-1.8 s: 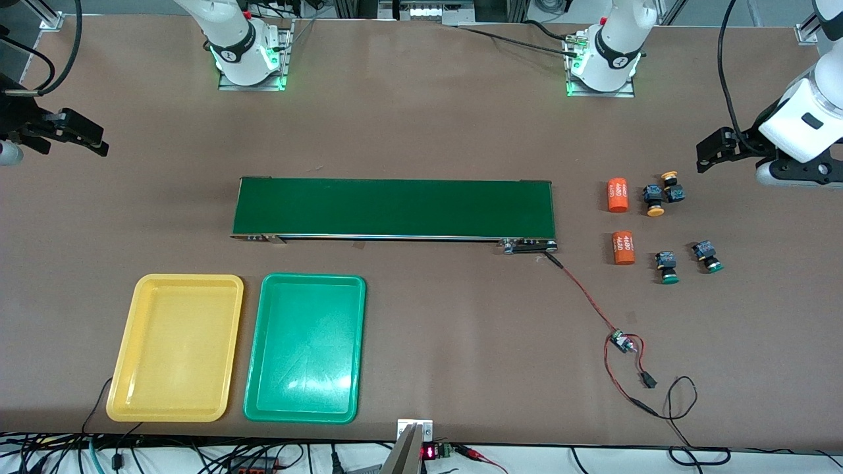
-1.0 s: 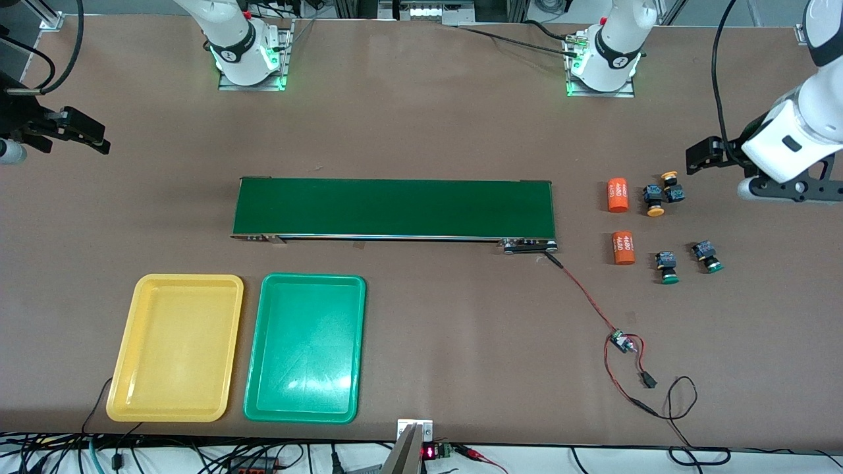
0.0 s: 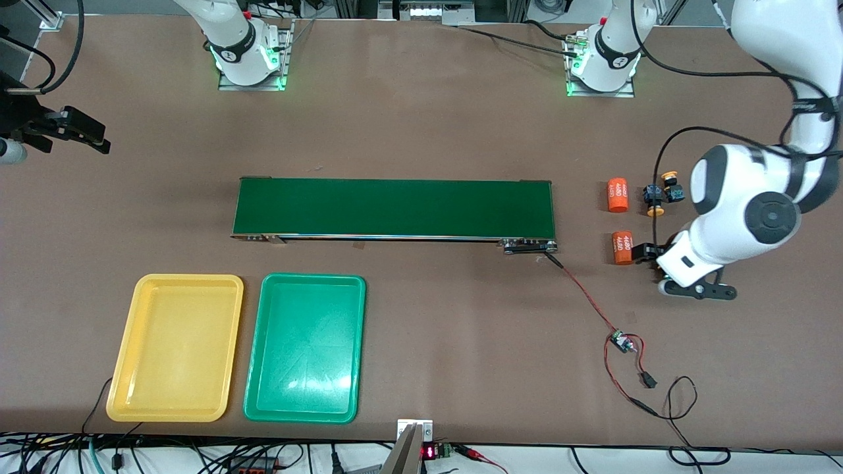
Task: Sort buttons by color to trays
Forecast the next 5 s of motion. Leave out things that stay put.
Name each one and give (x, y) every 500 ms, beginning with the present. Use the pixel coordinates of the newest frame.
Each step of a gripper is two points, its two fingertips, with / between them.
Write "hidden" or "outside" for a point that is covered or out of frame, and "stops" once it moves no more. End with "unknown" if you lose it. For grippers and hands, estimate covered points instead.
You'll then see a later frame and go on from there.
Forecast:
orange cylinder: (623, 248) (623, 248) (625, 250) (636, 258) hidden (527, 205) (519, 207) (510, 207) (502, 207) (494, 207) (485, 207)
robot's left gripper: (637, 260)/(678, 263) (613, 249)/(648, 250) (615, 245)/(634, 246) (629, 252)/(648, 256) (580, 218)/(593, 233) (540, 197)/(541, 216) (523, 197)/(522, 218) (543, 191)/(545, 228) (620, 219)/(648, 248) (652, 251)/(694, 258) (663, 259)/(699, 260)

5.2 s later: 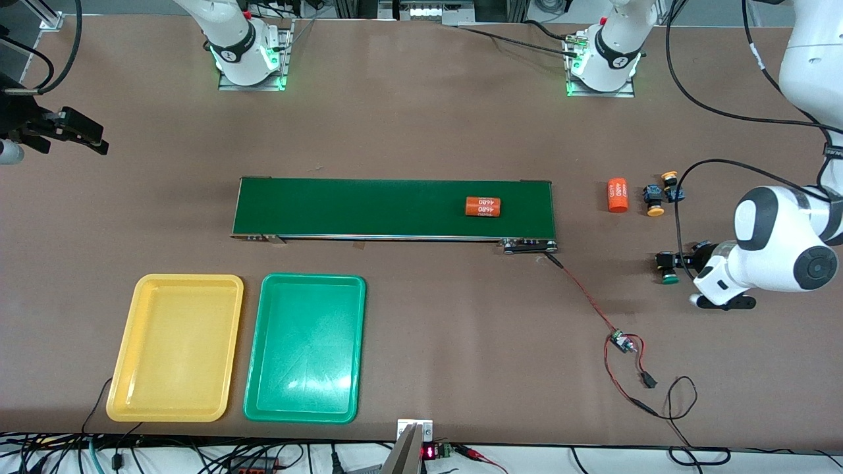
orange cylinder: (482, 207) (475, 207) (467, 207) (459, 207) (450, 207) (442, 205) (434, 204) (426, 204) (418, 203) (411, 203) (402, 203)
green push button: (666, 267) (666, 267) (664, 267) (627, 246) (556, 213) (515, 202) (511, 202) (505, 203) (498, 203) (490, 203) (483, 203)
robot's left gripper: (659, 259)/(692, 260) (652, 261)/(680, 262) (654, 260)/(668, 261) (619, 235)/(635, 237) (545, 202)/(561, 204) (512, 193)/(526, 195) (511, 199)/(544, 200) (585, 238)/(624, 232) (660, 252)/(697, 239) (692, 248)/(727, 241) (692, 250)/(715, 247)

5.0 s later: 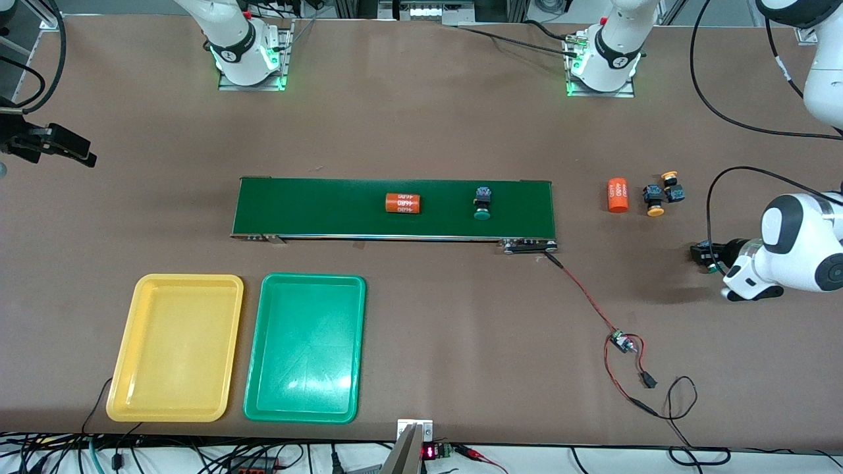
orange cylinder: (402, 203) (394, 203) (386, 203) (378, 203) (370, 203) (362, 203) (355, 203) (348, 202) (341, 201) (333, 201) (326, 201)
green push button: (482, 203) (474, 203) (465, 203) (458, 203) (450, 203) (443, 203) (435, 203) (427, 203) (420, 203) (413, 202) hidden
green push button: (707, 257) (700, 263) (645, 248) (536, 216) (525, 212) (513, 209) (508, 209) (501, 209) (494, 209) (487, 209) (480, 209)
robot's left gripper: (691, 250)/(712, 247) (687, 253)/(702, 252) (635, 233)/(651, 235) (534, 203)/(550, 206) (513, 198)/(528, 201) (507, 197)/(531, 200) (535, 221)/(573, 222) (609, 243)/(649, 243) (648, 239)/(689, 245) (625, 205)/(662, 211) (601, 186)/(634, 192)
robot's right gripper: (40, 158)/(92, 162) (37, 159)/(88, 163) (71, 175)/(118, 178) (139, 193)/(184, 195) (179, 201)/(222, 200) (222, 206)/(265, 201) (268, 199)/(310, 197) (319, 199)/(359, 196) (359, 191)/(397, 193) (380, 195)/(417, 195) (380, 200)/(415, 201)

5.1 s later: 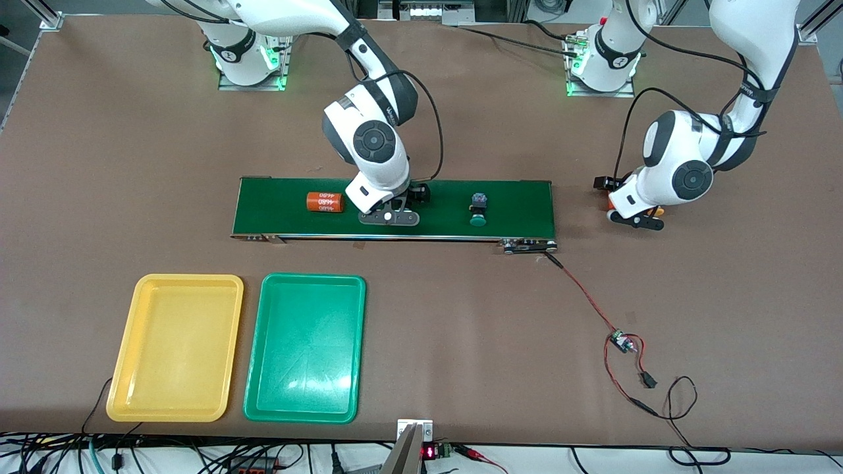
orange cylinder: (324, 201) (317, 201) (310, 201) (303, 201) (294, 201) (286, 201) hidden hidden hidden (249, 200) (242, 198)
orange cylinder: (618, 195) (614, 197) (596, 201) (575, 205) (541, 212) (518, 211) (507, 199) (498, 196) (490, 198) (482, 200) (473, 200)
green push button: hidden hidden hidden hidden (285, 302) (289, 315) stops
green push button: (478, 209) (470, 209) (462, 209) (453, 208) (445, 208) (437, 208) (429, 208) (421, 208) (412, 208) (404, 208) hidden
robot's left gripper: (599, 186)/(632, 192) (604, 192)/(622, 195) (614, 204)/(633, 208) (564, 196)/(582, 199) (537, 197)/(553, 209) (523, 200)/(530, 218) (507, 186)/(508, 204) (510, 183)/(513, 216) (570, 192)/(586, 226) (625, 208)/(664, 226) (676, 213)/(717, 218)
robot's right gripper: (381, 201)/(416, 203) (391, 203)/(411, 204) (392, 220)/(408, 221) (324, 274)/(340, 278) (275, 306)/(290, 309) (281, 318)/(296, 321) (265, 316)/(300, 322) (292, 274)/(332, 278) (337, 219)/(376, 224) (364, 189)/(402, 193) (369, 197)/(405, 202)

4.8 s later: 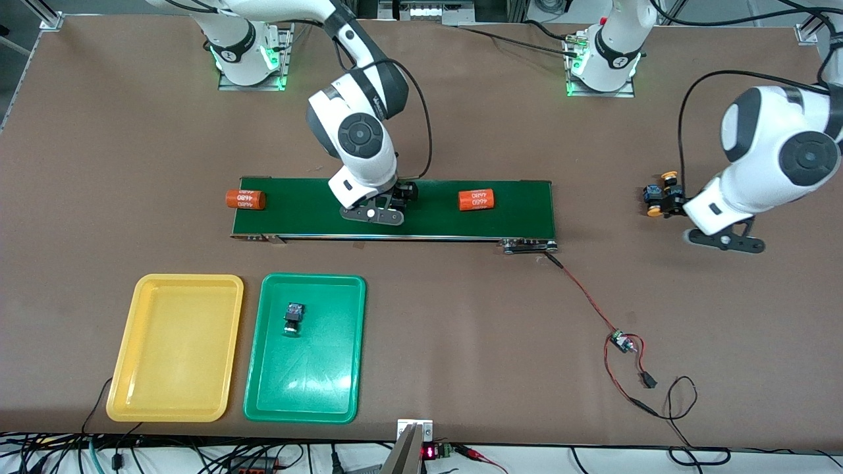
orange cylinder: (245, 199) (237, 195) (212, 206) (204, 208) (202, 208) (202, 208) (202, 208) (202, 208) hidden (202, 208) (202, 208)
orange cylinder: (476, 200) (467, 200) (460, 205) (451, 204) (443, 204) (435, 204) (427, 204) (419, 204) (411, 203) (403, 203) (394, 203)
green push button: hidden hidden hidden hidden (332, 291) (331, 299) (330, 311) (329, 318) stops
yellow push button: (653, 200) (653, 200) (653, 200) (653, 200) (657, 207) (619, 210) (556, 210) (516, 209) (500, 207) (491, 207) (482, 207)
robot's left gripper: (666, 214)/(709, 221) (667, 207)/(704, 208) (646, 205)/(679, 205) (640, 198)/(665, 198) (644, 201)/(659, 201) (631, 211)/(647, 212) (543, 204)/(557, 205) (499, 197)/(513, 199) (502, 203)/(533, 206) (596, 225)/(633, 222) (665, 217)/(702, 212)
robot's right gripper: (367, 196)/(403, 200) (371, 200)/(405, 205) (373, 209)/(388, 212) (372, 225)/(388, 228) (331, 273)/(347, 277) (326, 305)/(341, 308) (315, 318)/(336, 322) (303, 311)/(338, 318) (285, 295)/(323, 303) (248, 280)/(288, 289) (199, 261)/(241, 265)

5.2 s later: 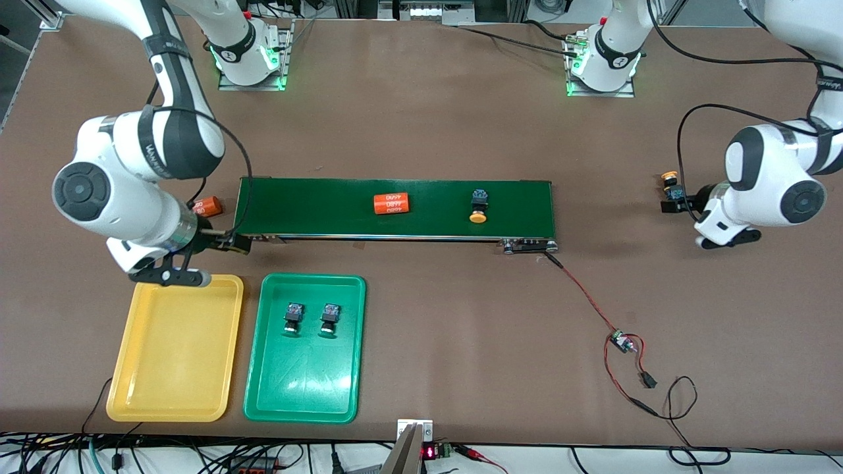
orange cylinder: (391, 203) (384, 203) (376, 203) (367, 203) (358, 203) (350, 203) (342, 203) (335, 203) (326, 203) (317, 203) (308, 203)
yellow push button: (478, 207) (472, 206) (464, 205) (455, 205) (447, 205) (438, 205) (430, 205) (422, 205) hidden hidden hidden
yellow push button: (673, 187) (673, 187) (673, 187) (664, 195) (624, 201) (556, 203) (516, 204) (509, 205) (500, 205) (491, 205) (483, 205)
robot's left gripper: (664, 206)/(699, 199) (653, 192)/(686, 187) (654, 186)/(679, 183) (668, 193)/(683, 192) (614, 199)/(629, 200) (525, 205)/(540, 205) (505, 203)/(525, 203) (533, 209)/(570, 209) (636, 196)/(683, 197) (710, 171)/(765, 175) (705, 162)/(760, 167)
robot's right gripper: (202, 248)/(243, 251) (240, 232)/(281, 231) (246, 230)/(287, 230) (246, 230)/(287, 231) (245, 230)/(286, 231) (258, 225)/(299, 227) (279, 218)/(319, 221) (305, 209)/(345, 212) (337, 203)/(376, 204) (365, 201)/(402, 206) (378, 201)/(413, 208)

